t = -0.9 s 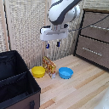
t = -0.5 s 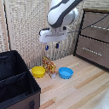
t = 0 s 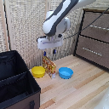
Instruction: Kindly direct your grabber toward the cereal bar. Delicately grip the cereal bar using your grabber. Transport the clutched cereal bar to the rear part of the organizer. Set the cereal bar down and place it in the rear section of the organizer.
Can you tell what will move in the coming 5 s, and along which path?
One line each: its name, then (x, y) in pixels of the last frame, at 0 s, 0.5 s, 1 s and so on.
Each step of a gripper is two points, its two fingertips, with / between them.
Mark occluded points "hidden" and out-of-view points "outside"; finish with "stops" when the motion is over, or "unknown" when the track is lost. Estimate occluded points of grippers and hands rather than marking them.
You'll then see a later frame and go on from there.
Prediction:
granola bar box: (49, 67) (49, 67) (49, 67) (50, 67) (50, 63) (52, 50) (54, 39) (53, 34) (48, 35) (43, 36) (36, 39)
gripper: (54, 53)/(46, 55) (55, 59)/(47, 61) (56, 64)/(47, 66) (54, 66)/(49, 67) (52, 61)/(50, 62) (55, 48)/(52, 49) (55, 36)/(53, 36) (57, 29)/(54, 29) (54, 29)/(51, 29) (46, 33)/(43, 32) (38, 36)/(35, 36)

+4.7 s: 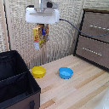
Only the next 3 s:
granola bar box: (41, 36) (33, 41) (25, 45) (19, 46) (12, 47) (4, 49) (0, 57)
gripper: (43, 34)/(40, 34) (35, 37)/(32, 37) (26, 42)/(23, 41) (18, 45)/(16, 44) (9, 44)/(7, 42) outside outside

